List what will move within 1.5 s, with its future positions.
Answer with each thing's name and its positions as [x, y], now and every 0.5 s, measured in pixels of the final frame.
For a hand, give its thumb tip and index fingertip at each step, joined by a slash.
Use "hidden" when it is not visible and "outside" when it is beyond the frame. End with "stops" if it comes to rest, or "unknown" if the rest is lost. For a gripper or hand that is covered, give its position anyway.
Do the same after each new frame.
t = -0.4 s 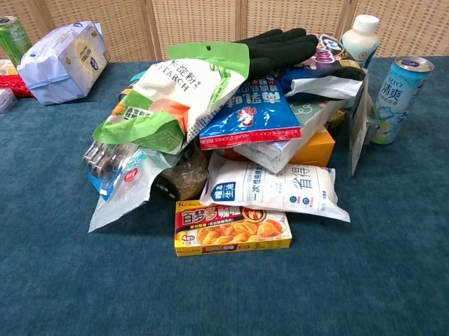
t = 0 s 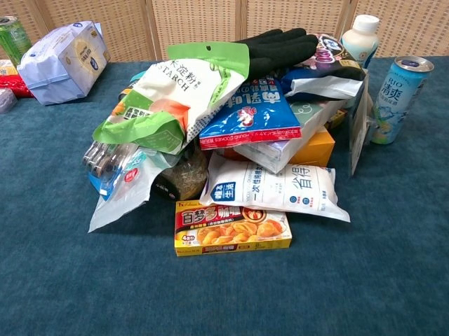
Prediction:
robot hand: outside [412, 84]/[435, 6] [326, 108]/[311, 18] [313, 108]/[309, 25]

